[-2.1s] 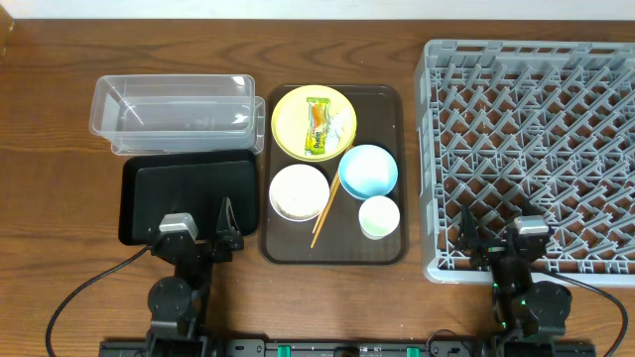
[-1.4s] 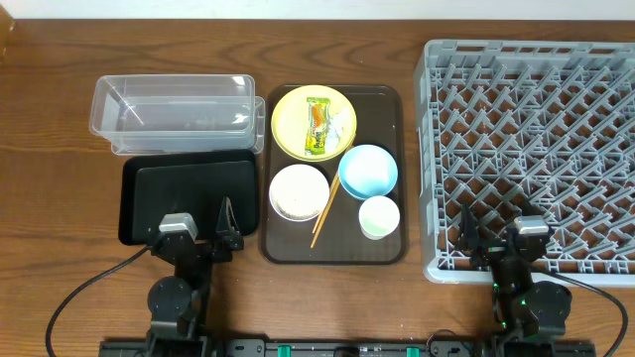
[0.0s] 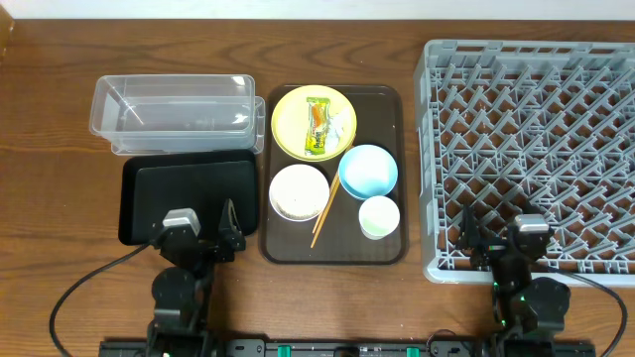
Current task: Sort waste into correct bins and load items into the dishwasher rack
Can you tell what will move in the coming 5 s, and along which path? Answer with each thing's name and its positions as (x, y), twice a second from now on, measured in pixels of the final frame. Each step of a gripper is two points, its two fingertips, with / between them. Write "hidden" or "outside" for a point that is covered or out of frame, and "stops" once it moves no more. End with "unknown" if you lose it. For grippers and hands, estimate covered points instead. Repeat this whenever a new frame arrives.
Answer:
green snack wrapper: (317, 126) (317, 126) (317, 126) (317, 126) (318, 126) (318, 126) (319, 126) (319, 122) (281, 108) (221, 98) (212, 107)
robot's left gripper: (182, 209)/(228, 202) (183, 204)/(230, 195) (191, 209)/(240, 200) (216, 140)/(261, 135) (273, 89)/(314, 94) (293, 118)/(327, 123) (303, 130)/(324, 134) (312, 136)/(313, 136) (281, 90)/(282, 90) (194, 111)/(212, 94) (257, 97)/(283, 93)
robot's right gripper: (467, 204)/(521, 202) (474, 194)/(530, 196) (473, 180)/(527, 183) (469, 176)/(523, 178) stops

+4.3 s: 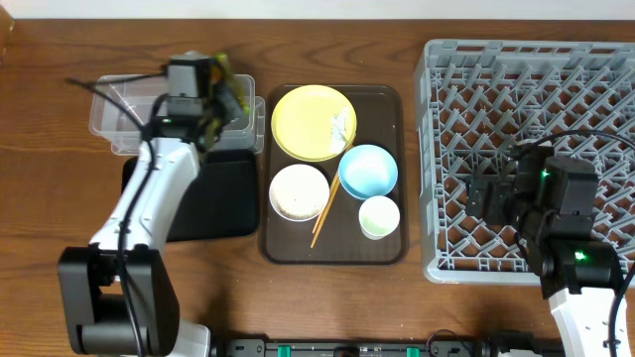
green snack wrapper: (224, 94) (215, 103) (206, 113) (197, 122) stops
crumpled white napkin: (338, 128) (337, 122) (336, 117) (335, 111) (329, 97) (206, 74) (213, 127) stops
robot's left gripper: (217, 103)/(219, 101) (215, 97)/(237, 84) (306, 104)/(333, 108) (327, 133)/(345, 138) (328, 129)/(330, 130) (215, 102)/(219, 99) (195, 113)/(216, 96) (274, 153)/(306, 150) (311, 189)/(337, 192) (319, 194)/(334, 196) (327, 199)/(331, 200)

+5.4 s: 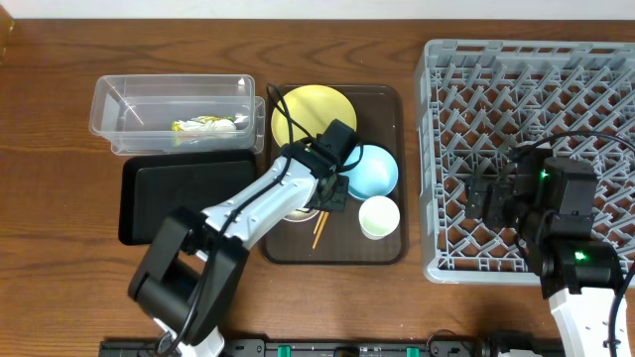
pale pink bowl: (298, 192) (263, 178) (245, 174) (227, 171) (215, 168) (211, 166) (207, 160) (210, 165) (242, 174) (273, 184) (298, 191)
white rice: (298, 198) (263, 183) (242, 190) (220, 197) (208, 201) stops
robot's left gripper: (324, 199)/(325, 199) (289, 173)/(290, 173) (237, 160)/(237, 160) (212, 154)/(212, 154) (202, 151)/(202, 150) (199, 149)/(199, 148) (198, 146)/(197, 145) (198, 147)/(198, 146) (226, 155)/(226, 154) (313, 180)/(314, 181) (316, 195)/(325, 197)

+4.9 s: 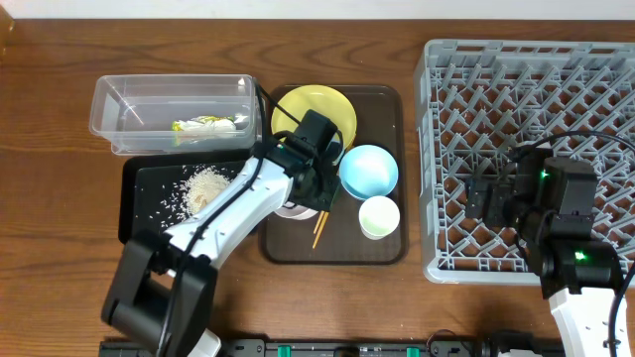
pale green cup: (379, 217) (379, 217) (379, 217) (373, 212) (361, 187) (353, 121) (378, 143) (378, 143) (380, 145) (381, 148) (420, 145)
robot's left gripper: (321, 197)/(323, 197) (312, 185)/(334, 192) (345, 188)/(366, 198) (357, 211)/(358, 212) (340, 170)/(341, 170) (344, 130)/(345, 130) (365, 147)/(366, 147) (366, 149)/(366, 148) (370, 152)/(370, 152) (370, 153)/(370, 152) (335, 156)/(349, 152)
robot's right gripper: (468, 182)/(521, 184) (468, 182)/(521, 184) (468, 182)/(521, 185) (467, 184)/(520, 187) (464, 168)/(516, 168) (398, 181)/(425, 158) (378, 172)/(394, 134) (378, 169)/(388, 135) (375, 169)/(385, 135) (376, 166)/(384, 138) (385, 168)/(401, 151)

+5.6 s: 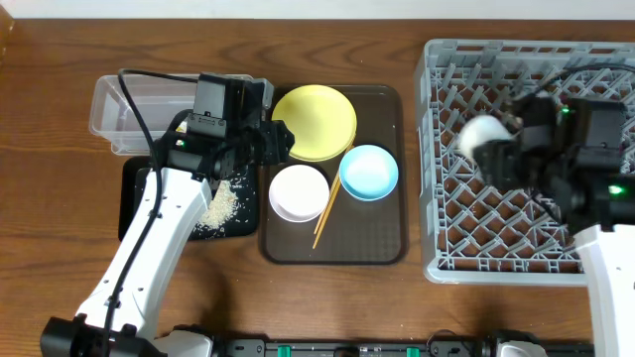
pale green cup: (485, 140) (533, 208) (527, 212) (522, 217) (519, 221) hidden hidden hidden hidden (519, 221) (519, 221)
light blue bowl: (368, 172) (368, 172) (368, 172) (368, 172) (369, 171) (372, 168) (374, 165) (396, 146) (446, 103) (495, 60) (477, 68)
robot's left gripper: (271, 141)/(291, 140) (264, 141)/(284, 139) (264, 141)/(284, 140) (256, 156)/(282, 154) (202, 187)/(232, 174) (177, 190)/(207, 171) stops
robot's right gripper: (481, 154)/(513, 153) (521, 205)/(555, 214) (514, 206)/(545, 214) (495, 192)/(545, 208) (420, 124)/(463, 113) (367, 159)/(393, 146) (387, 165)/(387, 165) (432, 114)/(432, 114) (533, 33)/(533, 33) (515, 53)/(515, 53) (499, 61)/(499, 61)

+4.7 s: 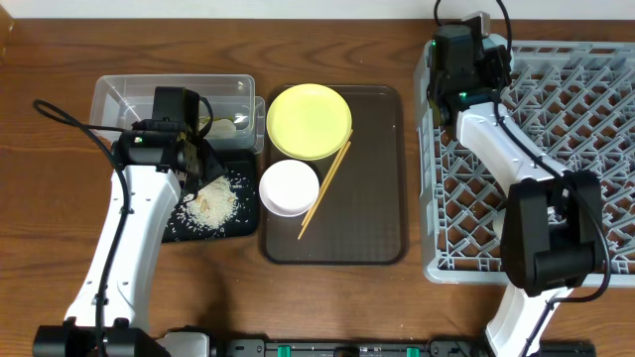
pale pink bowl: (289, 187) (289, 187) (289, 187) (289, 187) (292, 189) (323, 178) (427, 99) (561, 54) (551, 71) (548, 79) (537, 73)
light blue bowl: (486, 62) (471, 71) hidden (449, 100) stops
wooden chopstick: (327, 178) (327, 178) (327, 178) (327, 178) (330, 178) (342, 182) (361, 184) (369, 185) stops
wooden chopstick: (324, 190) (324, 190) (324, 190) (324, 190) (329, 192) (350, 200) (369, 207) (376, 209) stops
robot's left gripper: (177, 189)/(207, 169) (177, 189)/(207, 169) (177, 189)/(208, 169) (155, 199)/(186, 177) stops
robot's right gripper: (508, 56)/(508, 56) (492, 76)/(492, 76) (434, 103)/(464, 97) (335, 150)/(362, 138) (311, 191)/(327, 185) (339, 174)/(339, 174) (450, 90)/(450, 90) (582, 44)/(582, 44) (571, 64)/(571, 64) (565, 72)/(565, 72) (551, 69)/(554, 68)

